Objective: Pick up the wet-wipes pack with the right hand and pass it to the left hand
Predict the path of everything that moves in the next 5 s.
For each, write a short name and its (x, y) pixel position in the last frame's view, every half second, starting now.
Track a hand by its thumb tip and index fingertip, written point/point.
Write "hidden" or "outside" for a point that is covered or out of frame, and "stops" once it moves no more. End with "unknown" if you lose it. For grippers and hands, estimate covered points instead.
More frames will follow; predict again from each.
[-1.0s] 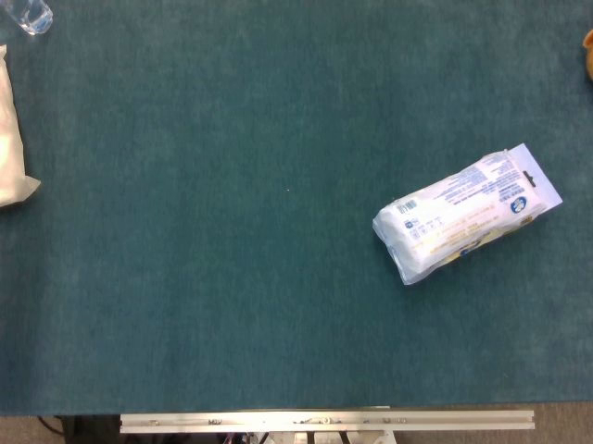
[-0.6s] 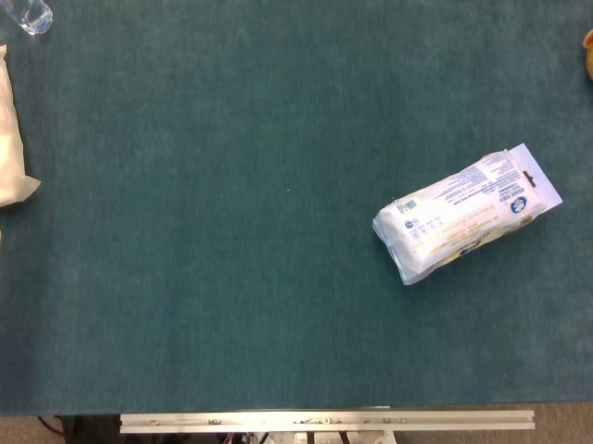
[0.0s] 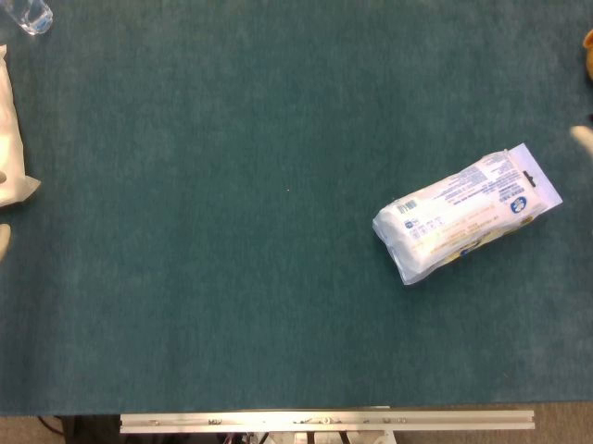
white wet-wipes pack: (466, 214) (466, 214) (469, 224) (468, 220) (439, 207) (389, 190) (326, 175) (270, 175) (235, 173) (218, 167) (199, 168)
left robot hand: (6, 228)/(3, 177) (4, 230)/(3, 179) (0, 233)/(0, 182) (5, 230)/(5, 179) (20, 221)/(23, 167) (50, 207)/(53, 132) (81, 196)/(63, 109) (94, 203)/(78, 111) (99, 205)/(84, 110) (110, 206)/(96, 111) (123, 203)/(115, 116)
right robot hand: (591, 213)/(574, 130) (518, 222)/(470, 139) (517, 235)/(466, 154) (520, 233)/(471, 154) (489, 221)/(452, 151) (442, 203)/(408, 137) (381, 191)/(347, 120) (326, 191)/(297, 120) (289, 189)/(266, 119) (271, 186)/(254, 116) (253, 187)/(239, 118)

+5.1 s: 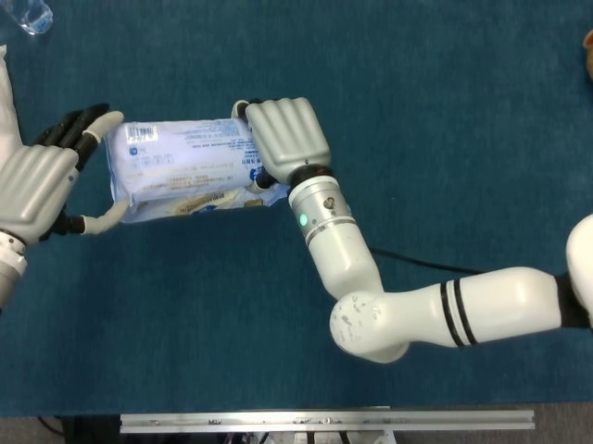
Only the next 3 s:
white wet-wipes pack: (196, 168) (187, 163) (179, 166) (176, 174) (174, 183) (162, 189) (149, 183)
left robot hand: (125, 202)/(120, 117) (119, 192)/(122, 113) (116, 199)/(125, 119) (118, 210)/(124, 141) (105, 211)/(112, 145) (99, 214)/(103, 154) (89, 208)/(89, 153)
right robot hand: (249, 188)/(235, 118) (236, 190)/(226, 117) (227, 192)/(215, 119) (226, 195)/(209, 123) (225, 206)/(199, 116) (269, 189)/(234, 84) (383, 171)/(353, 62)

